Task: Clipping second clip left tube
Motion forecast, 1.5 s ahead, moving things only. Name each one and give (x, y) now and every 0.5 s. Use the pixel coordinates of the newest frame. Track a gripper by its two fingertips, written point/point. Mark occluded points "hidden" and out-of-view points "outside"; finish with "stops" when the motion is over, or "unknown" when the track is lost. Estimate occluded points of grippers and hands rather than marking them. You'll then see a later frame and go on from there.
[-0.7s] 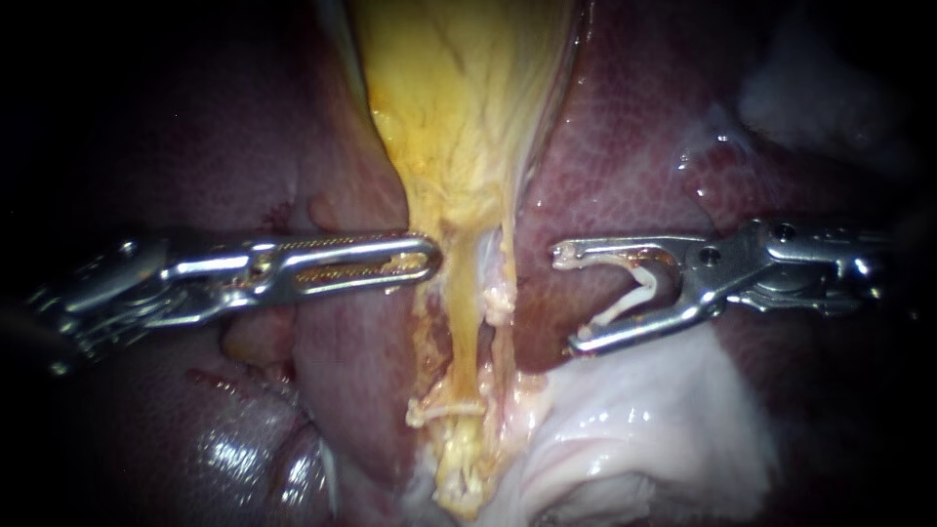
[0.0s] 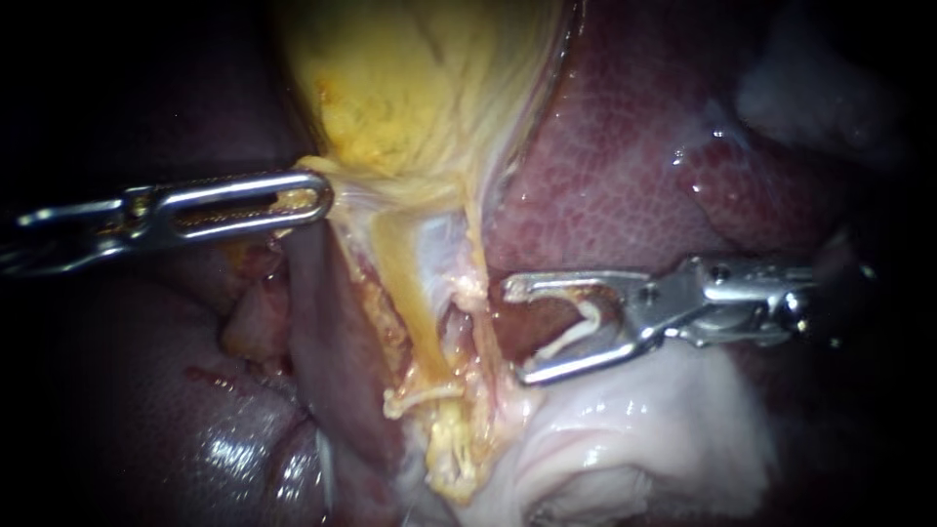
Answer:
white surgical clip: (562, 325) (486, 367) (445, 391) (420, 407)
right gripper: (502, 288)/(518, 378) (433, 336)/(447, 417) (393, 362)/(411, 439) (365, 381)/(391, 455)

